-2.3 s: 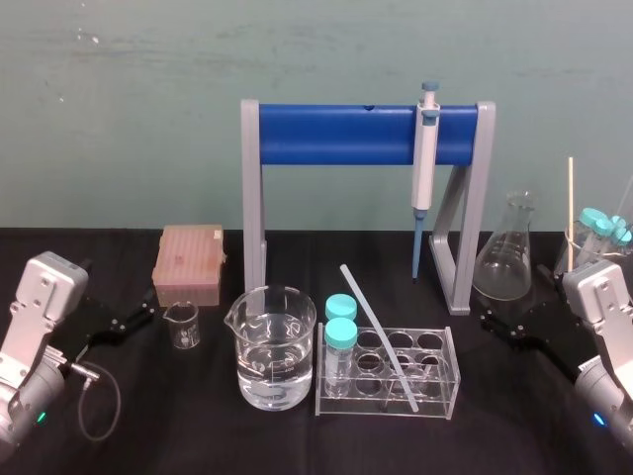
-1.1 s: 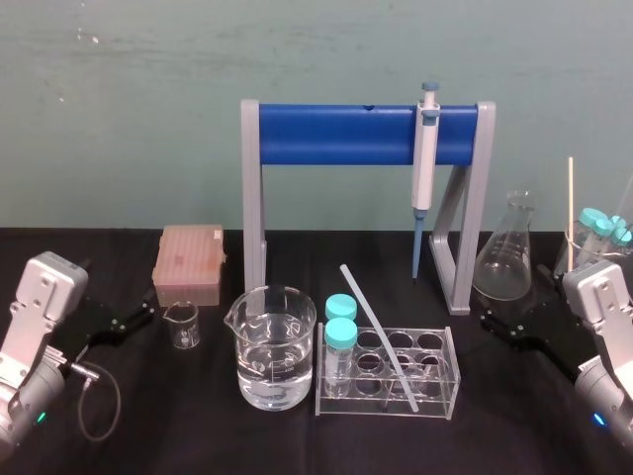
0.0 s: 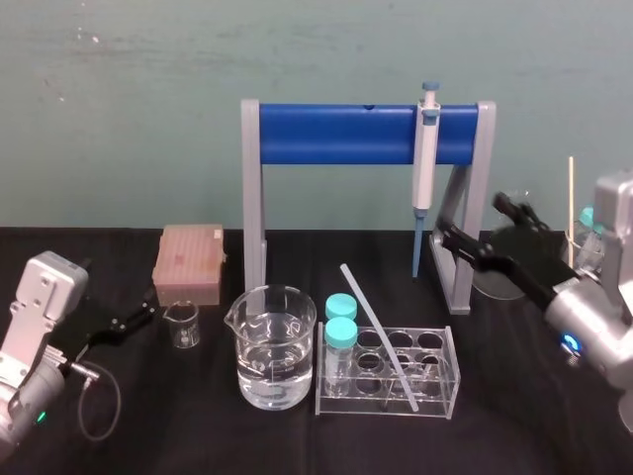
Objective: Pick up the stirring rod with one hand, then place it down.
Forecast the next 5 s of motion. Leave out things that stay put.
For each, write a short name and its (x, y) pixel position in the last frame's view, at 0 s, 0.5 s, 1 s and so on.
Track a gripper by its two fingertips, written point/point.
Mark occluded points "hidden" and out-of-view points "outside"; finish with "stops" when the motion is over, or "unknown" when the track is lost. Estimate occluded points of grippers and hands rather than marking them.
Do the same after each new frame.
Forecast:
translucent white stirring rod: (380, 338) (380, 338) (380, 338) (380, 338) (380, 338) (380, 336) (380, 334) (385, 320) (408, 259) (433, 195) (449, 158)
robot's right gripper: (436, 211)/(486, 194) (331, 225)/(372, 198) (319, 289)/(357, 255) (318, 300)/(355, 265) (320, 296)/(352, 267) (330, 287)/(345, 274) (339, 283)/(342, 280) (349, 264)/(353, 260) (386, 212)/(390, 208) (438, 104)/(442, 101) (450, 85)/(455, 82)

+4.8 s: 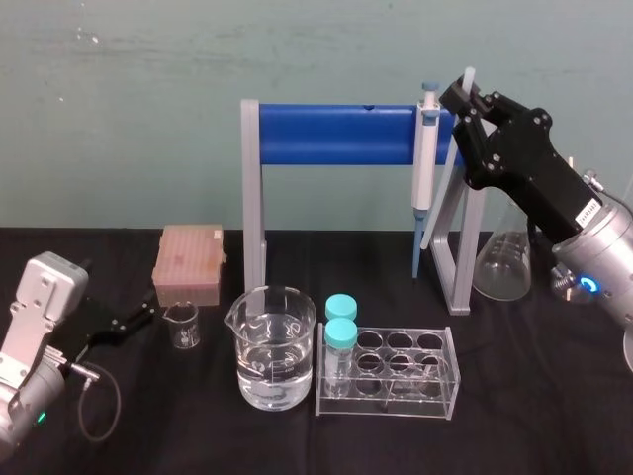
translucent white stirring rod: (448, 158) (450, 158) (450, 160) (447, 163) (446, 163) (444, 164) (442, 164) (441, 165) (439, 168) (433, 189) (423, 234)
robot's right gripper: (449, 85)/(453, 82) (450, 85)/(454, 82) (449, 88)/(454, 85) (446, 90)/(451, 87) (445, 91)/(449, 88) (442, 91)/(447, 88) (440, 92)/(445, 89) (440, 91)/(445, 88) (435, 98)/(440, 95) (429, 112)/(434, 109) (413, 169)/(417, 166)

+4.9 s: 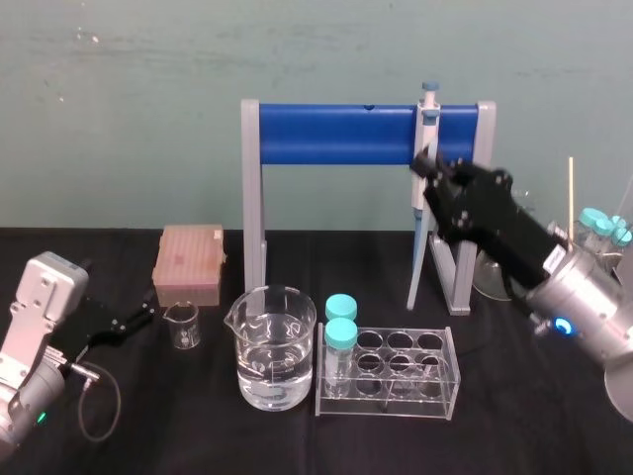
translucent white stirring rod: (424, 225) (416, 273) (409, 293) (403, 306) (398, 316) (394, 326) (384, 334) stops
robot's right gripper: (416, 155)/(420, 152) (406, 209)/(409, 206) (396, 229)/(399, 226) (389, 249)/(392, 246) (379, 265)/(382, 262) (376, 268)/(380, 265) (367, 271)/(383, 256) (358, 279)/(391, 249) (436, 230)/(488, 213) (468, 288)/(521, 281) (468, 287)/(521, 279)

